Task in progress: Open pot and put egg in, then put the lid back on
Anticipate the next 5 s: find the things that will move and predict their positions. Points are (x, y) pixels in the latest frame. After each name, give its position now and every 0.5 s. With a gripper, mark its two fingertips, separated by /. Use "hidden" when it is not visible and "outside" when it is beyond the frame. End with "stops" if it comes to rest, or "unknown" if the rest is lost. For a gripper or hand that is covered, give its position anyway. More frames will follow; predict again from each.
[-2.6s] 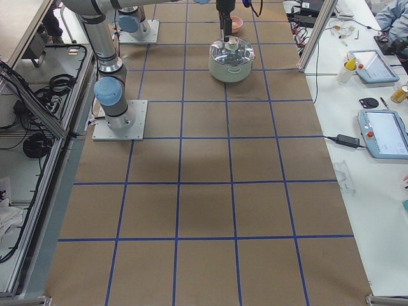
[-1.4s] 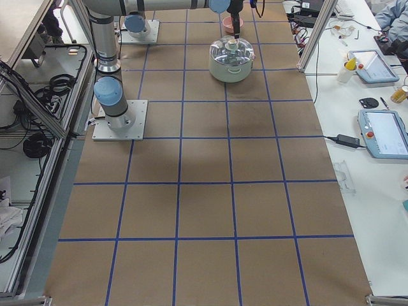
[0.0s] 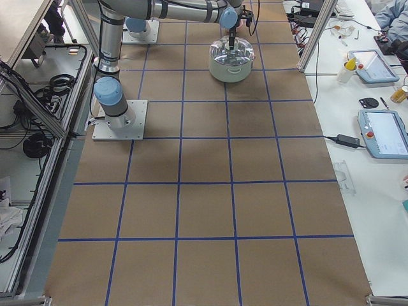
glass pot lid: (231, 50) (235, 51) (239, 51) (242, 52) (242, 62) (241, 72) stops
right gripper: (231, 49)/(231, 44) (235, 49)/(235, 44) (239, 48)/(239, 44) (243, 48)/(243, 44) (243, 59)/(243, 55) (242, 69)/(243, 64) stops

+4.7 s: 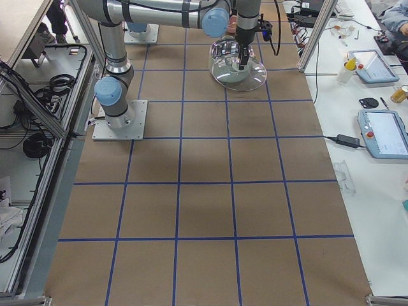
left gripper: (234, 25)/(234, 22) (234, 23)/(234, 20) (234, 21)/(234, 18) (233, 19)/(233, 17) (233, 20)/(233, 18) (232, 21)/(232, 18) (231, 25)/(231, 22) (231, 35)/(231, 32) (230, 45)/(230, 42) (230, 44)/(230, 41) (230, 24)/(230, 20)

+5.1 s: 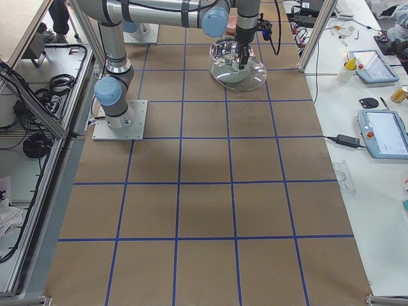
glass pot lid: (240, 72) (240, 72) (240, 72) (239, 68) (239, 61) (238, 48) (236, 41) (233, 45) (232, 48) stops
right gripper: (241, 69)/(242, 64) (241, 69)/(242, 64) (241, 69)/(242, 64) (241, 65)/(241, 61) (240, 57)/(240, 54) (237, 46)/(238, 43) (235, 40)/(236, 36) (233, 44)/(234, 40) (232, 46)/(233, 42) (234, 46)/(234, 42) (236, 45)/(236, 40)

